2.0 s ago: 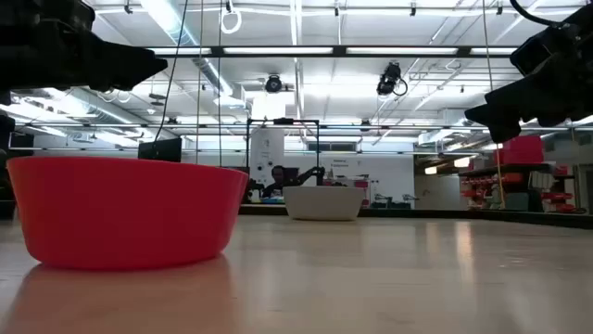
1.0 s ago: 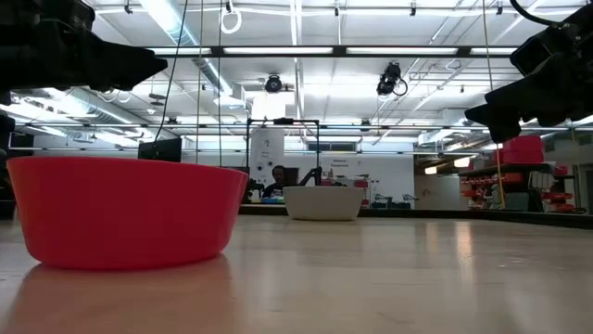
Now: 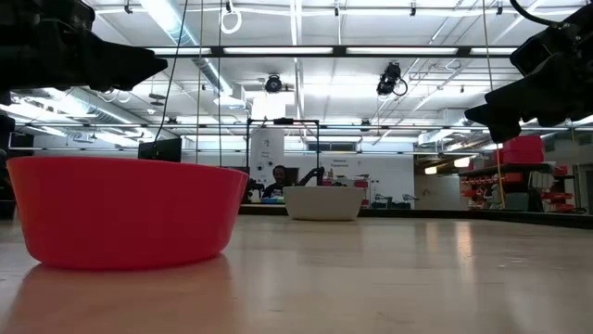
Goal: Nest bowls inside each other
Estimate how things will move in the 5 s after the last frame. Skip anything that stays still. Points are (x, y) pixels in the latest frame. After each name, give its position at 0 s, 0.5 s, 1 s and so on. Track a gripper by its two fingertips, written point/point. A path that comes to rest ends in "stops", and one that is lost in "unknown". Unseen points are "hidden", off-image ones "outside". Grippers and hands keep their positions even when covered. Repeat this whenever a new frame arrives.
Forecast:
robot's left gripper: (168, 64)/(155, 56) (168, 64)/(155, 55) (169, 74)/(156, 59) (169, 88)/(159, 69) (166, 140)/(154, 128) (168, 164)/(160, 157) (169, 162)/(161, 155) (171, 158)/(164, 150) stops
robot's right gripper: (486, 101)/(467, 116) (476, 84)/(459, 100) (477, 46)/(458, 67) (475, 108)/(461, 123) (498, 157)/(487, 175) (581, 129)/(558, 154) outside outside outside (406, 163)/(406, 163) (337, 126)/(337, 126)

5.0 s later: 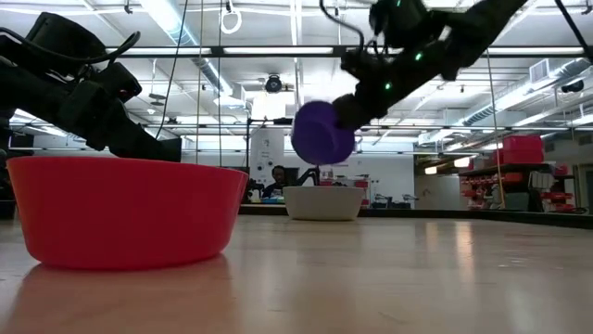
purple bowl: (322, 133) (321, 167) hidden hidden hidden hidden hidden hidden hidden hidden hidden
blue bowl: hidden hidden hidden hidden hidden hidden hidden (259, 152) (302, 177) (327, 191) (324, 188)
robot's left gripper: (171, 158)/(164, 150) (172, 158)/(164, 150) (171, 158)/(164, 151) (172, 157)/(167, 150) (164, 180)/(169, 176) (161, 203)/(164, 202) (198, 180)/(198, 180) (299, 152)/(299, 152) (346, 179)/(346, 179) (333, 200)/(333, 200) (332, 195)/(336, 198)
robot's right gripper: (337, 126)/(337, 126) (343, 167)/(343, 167) (333, 187)/(334, 187) (315, 175)/(324, 174) (276, 108)/(285, 110) (337, 10)/(346, 16) (382, 48)/(386, 48) (424, 79)/(431, 77) (440, 123)/(445, 120) stops

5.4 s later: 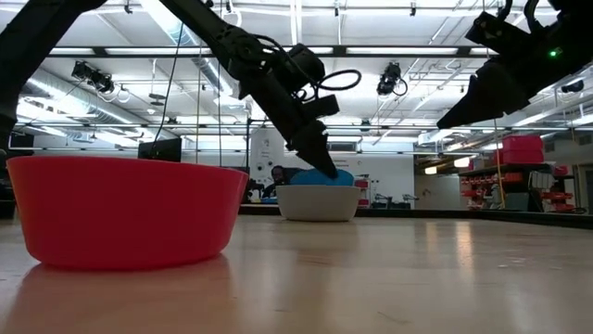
robot's left gripper: (332, 173)/(337, 176) (324, 174)/(331, 179) (327, 167)/(333, 173) (264, 159)/(257, 169) (239, 128)/(233, 133) (241, 126)/(234, 131) (245, 117)/(238, 122) (240, 122)/(230, 122) (228, 128)/(210, 117) (199, 159)/(174, 133) (185, 201)/(164, 186)
robot's right gripper: (439, 124)/(444, 121) (439, 126)/(444, 122) (439, 126)/(444, 122) (444, 128)/(448, 124) (552, 37)/(526, 51) outside outside/(591, 29) (518, 60)/(493, 69) (504, 60)/(479, 71) (511, 64)/(482, 77) (510, 66)/(483, 77)

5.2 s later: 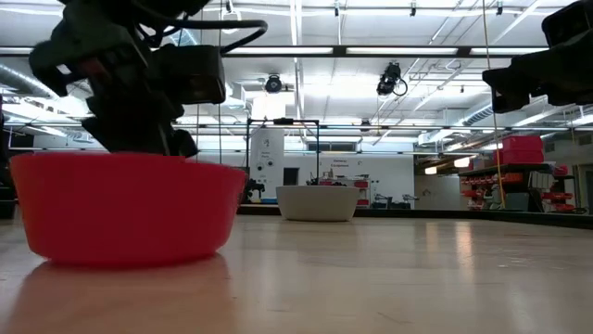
red bowl: (128, 209) (292, 152) (316, 122) (322, 170) (316, 177) (311, 184) (311, 187) (311, 194) stops
robot's left gripper: (181, 208)/(171, 202) (297, 145)/(297, 145) (312, 119)/(312, 119) (317, 164)/(317, 164) (305, 179)/(305, 179) (306, 177)/(310, 176) (309, 168)/(320, 168) (305, 188)/(312, 190) (290, 133)/(296, 133) (163, 134)/(155, 125) (42, 142)/(1, 112)
robot's right gripper: (511, 67)/(483, 79) (511, 74)/(484, 84) (511, 74)/(483, 84) (509, 77)/(482, 87) (509, 77)/(482, 87) (510, 77)/(482, 88) (509, 77)/(482, 88) (510, 77)/(482, 89) (509, 84)/(481, 96) (523, 76)/(491, 89) outside

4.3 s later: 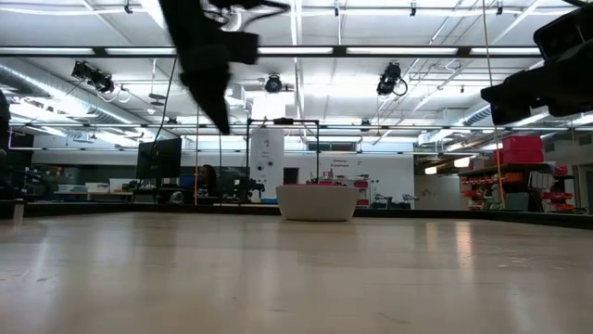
yellow bowl: hidden hidden hidden hidden hidden hidden (98, 172) (225, 139) (301, 131) (302, 162) (303, 193)
robot's left gripper: (227, 134)/(229, 134) (67, 144)/(37, 118) (20, 118)/outside outside outside outside (139, 158)/(139, 158) (271, 96)/(271, 96) (307, 141)/(307, 141) (295, 181)/(295, 181) (293, 185)/(299, 184)
robot's right gripper: (510, 85)/(482, 97) outside/(569, 41) outside/(539, 36) (481, 91)/(462, 102) (480, 98)/(462, 108) stops

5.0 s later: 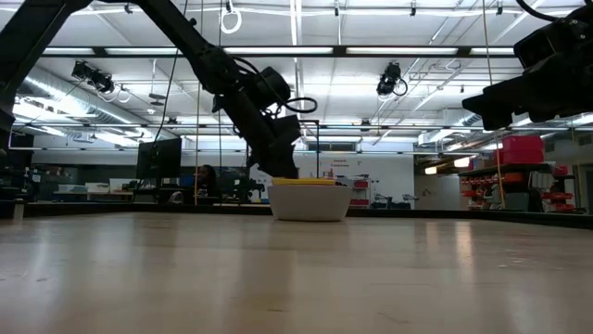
robot's left gripper: (293, 185)/(299, 184) (300, 153)/(312, 149) (271, 56)/(272, 44) (169, 64)/(156, 43) (154, 77)/(134, 59) (153, 57)/(133, 39) (150, 71)/(130, 54) (150, 72)/(132, 55) stops
robot's right gripper: (483, 96)/(463, 106) (483, 96)/(463, 106) (483, 100)/(463, 112) (482, 102)/(463, 115) (482, 101)/(464, 115) (482, 101)/(464, 116) (482, 100)/(464, 116) (477, 77)/(460, 97) (529, 15)/(493, 37) (533, 60)/(497, 75) (514, 78)/(486, 86)

